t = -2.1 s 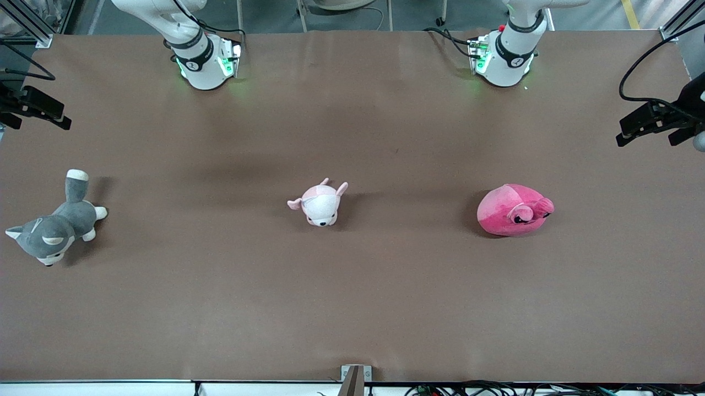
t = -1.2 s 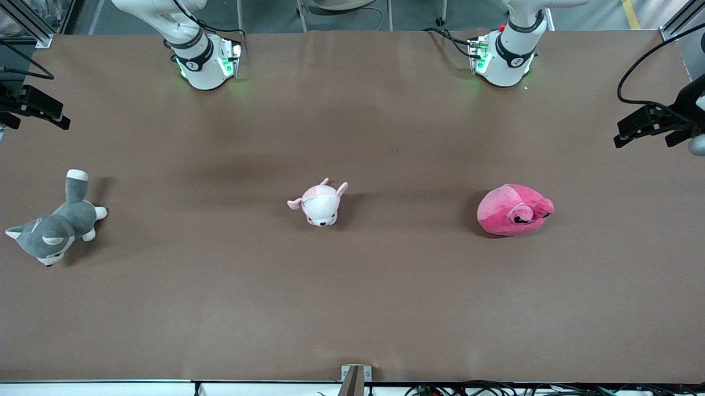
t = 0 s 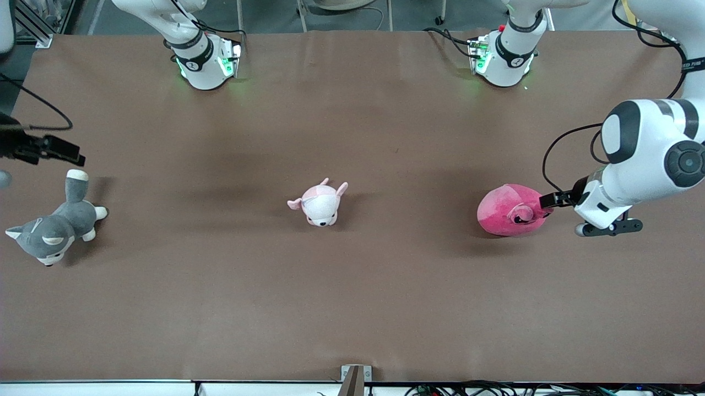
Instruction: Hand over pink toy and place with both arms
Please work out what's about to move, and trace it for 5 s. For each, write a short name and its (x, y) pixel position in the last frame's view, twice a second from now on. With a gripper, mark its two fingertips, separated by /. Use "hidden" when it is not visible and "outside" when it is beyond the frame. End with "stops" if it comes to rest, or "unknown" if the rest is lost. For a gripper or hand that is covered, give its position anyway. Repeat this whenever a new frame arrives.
bright pink plush toy: (513, 210) (513, 210) (513, 210) (504, 208) (481, 202) (429, 178) (357, 144) (330, 134) stops
robot's left gripper: (541, 208)/(574, 205) (536, 213)/(566, 209) (531, 213)/(553, 209) (536, 211)/(541, 210) (515, 199)/(520, 198) (447, 163)/(451, 164) (359, 118)/(363, 119) (328, 112)/(332, 112) stops
robot's right gripper: (38, 160)/(81, 162) (45, 173)/(87, 176) (47, 172)/(87, 177) (56, 170)/(95, 179) (89, 167)/(124, 183) (156, 157)/(183, 180) (221, 138)/(242, 167) (263, 117)/(280, 148) (289, 103)/(304, 132) (297, 104)/(310, 127) (306, 108)/(313, 119)

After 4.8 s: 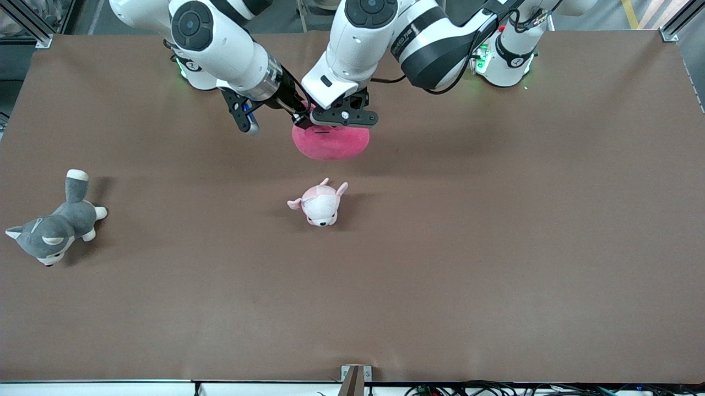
bright pink plush toy: (331, 134) (325, 136) (317, 140) (263, 165) (209, 190) (180, 206) (180, 212) stops
robot's left gripper: (328, 112)/(332, 113) (328, 112)/(332, 113) (321, 111)/(337, 113) (349, 101)/(391, 104) (478, 98)/(527, 97) (582, 115)/(630, 117) (610, 120)/(658, 123) (615, 125)/(664, 127) (616, 135)/(664, 138) stops
robot's right gripper: (303, 104)/(313, 122) (307, 113)/(310, 117) (299, 119)/(301, 124) (231, 130)/(233, 134) (156, 165)/(158, 168) (164, 197)/(166, 199) (157, 201)/(166, 207) (97, 215)/(130, 221) (61, 207)/(102, 209) (45, 200)/(88, 203) (39, 185)/(83, 187)

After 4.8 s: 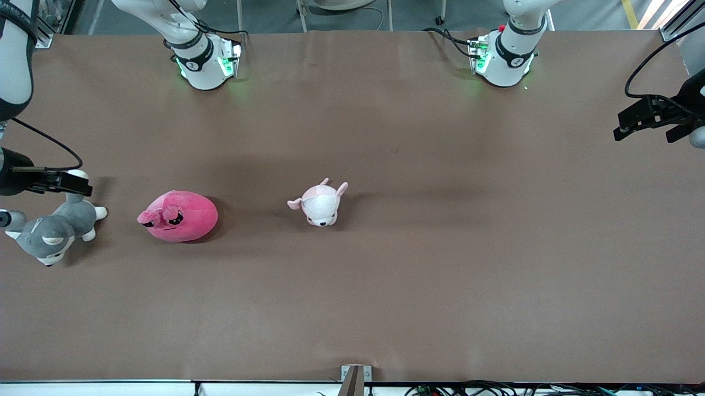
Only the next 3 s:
robot's right gripper: (44, 189)/(88, 191) (37, 167)/(80, 169) (31, 140)/(76, 142) (21, 129)/(67, 131) (21, 128)/(68, 130) stops

